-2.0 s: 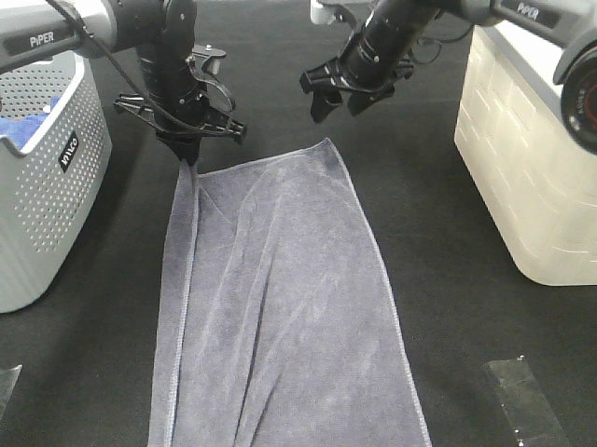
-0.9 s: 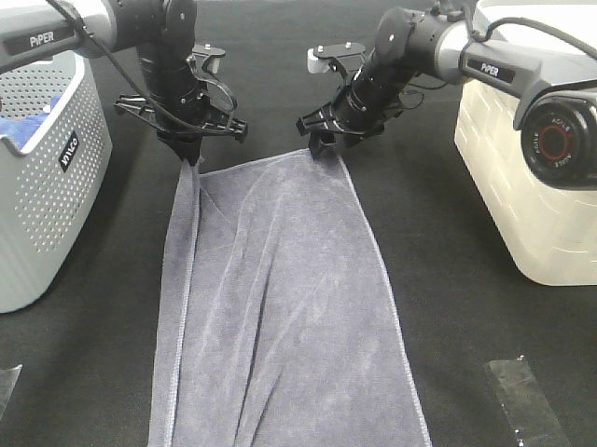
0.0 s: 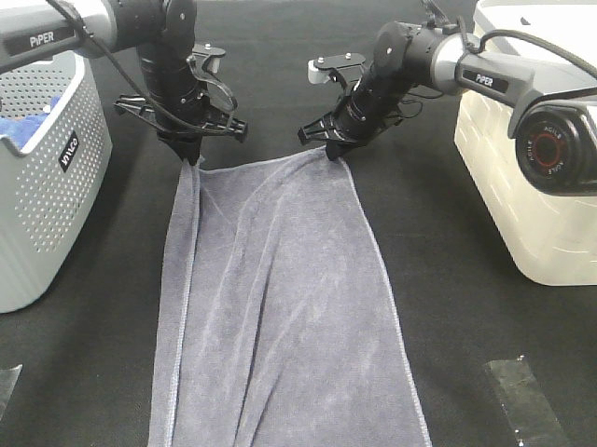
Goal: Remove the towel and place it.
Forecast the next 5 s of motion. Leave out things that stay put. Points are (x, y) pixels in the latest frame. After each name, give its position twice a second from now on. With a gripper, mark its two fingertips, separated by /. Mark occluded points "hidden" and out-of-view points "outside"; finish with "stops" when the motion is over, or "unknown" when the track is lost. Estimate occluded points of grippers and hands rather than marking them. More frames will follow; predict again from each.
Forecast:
grey towel: (283, 313) (284, 304) (298, 283) (301, 265) (301, 257) (300, 261) (298, 270) (297, 279) stops
left gripper: (188, 163)/(194, 165) (190, 160)/(197, 161) (205, 110)/(211, 111) (214, 74)/(221, 74) (221, 69)/(228, 68) (219, 75)/(226, 72) (214, 80)/(222, 70) (214, 83)/(226, 58) (216, 83)/(229, 51) (220, 81)/(232, 49) (222, 80)/(233, 48)
right gripper: (331, 159)/(337, 157) (353, 142)/(359, 140) (388, 100)/(393, 99) (403, 58)/(409, 57) (403, 28)/(410, 27) (393, 38)/(400, 37) (381, 62)/(387, 61) (374, 71)/(381, 70) (371, 76)/(378, 76) stops

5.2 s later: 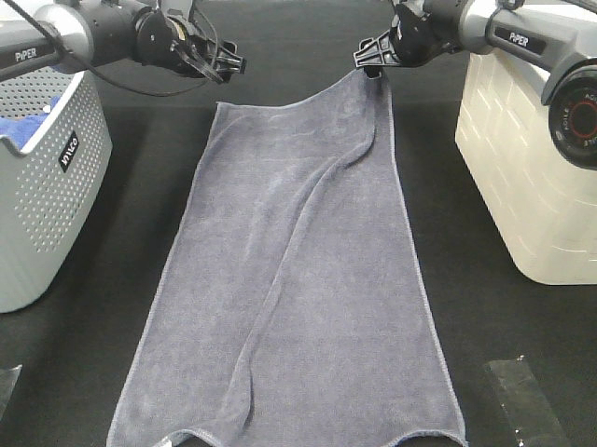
left gripper: (222, 80)/(233, 47) (223, 81)/(233, 48) (223, 81)/(233, 49) (226, 82)/(235, 50) (251, 94)/(256, 60) (261, 107)/(265, 74) (261, 119)/(265, 87) (217, 101)/(239, 84) (145, 57)/(197, 64) outside outside
right gripper: (369, 76)/(377, 75) (368, 75)/(375, 74) (366, 73)/(374, 72) (365, 72)/(371, 68) (369, 75)/(365, 40) (372, 78)/(366, 43) (374, 83)/(368, 48) (382, 73)/(405, 44) (393, 54)/(464, 34) (443, 85)/(512, 69) (529, 156)/(578, 139)

